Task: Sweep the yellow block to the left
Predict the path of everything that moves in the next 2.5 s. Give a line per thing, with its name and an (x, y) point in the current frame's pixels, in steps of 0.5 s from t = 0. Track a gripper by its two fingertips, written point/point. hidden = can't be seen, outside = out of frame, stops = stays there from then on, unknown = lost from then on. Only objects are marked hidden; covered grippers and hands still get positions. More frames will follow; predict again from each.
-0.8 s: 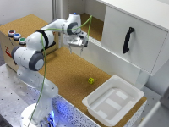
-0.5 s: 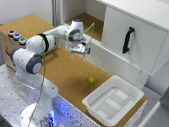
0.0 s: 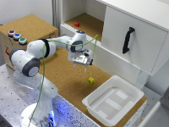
gripper: (85, 67)/(76, 65) (91, 74)/(82, 71) (95, 79)/(88, 76) (95, 79)/(93, 78) (95, 79)/(95, 79) (93, 77)/(93, 77)

